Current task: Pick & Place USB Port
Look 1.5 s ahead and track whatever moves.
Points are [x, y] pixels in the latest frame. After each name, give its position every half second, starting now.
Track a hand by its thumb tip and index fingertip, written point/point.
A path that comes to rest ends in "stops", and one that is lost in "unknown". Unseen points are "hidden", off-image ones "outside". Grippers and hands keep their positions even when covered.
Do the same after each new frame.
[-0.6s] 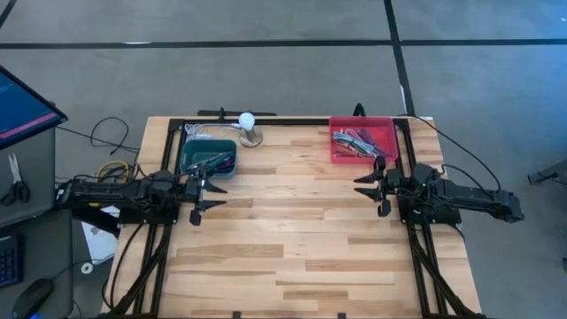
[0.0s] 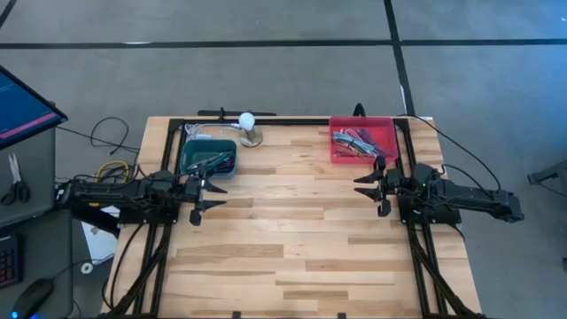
human hand: outside [3, 309]/[18, 294] [11, 302]/[30, 287] [10, 302]/[28, 287]

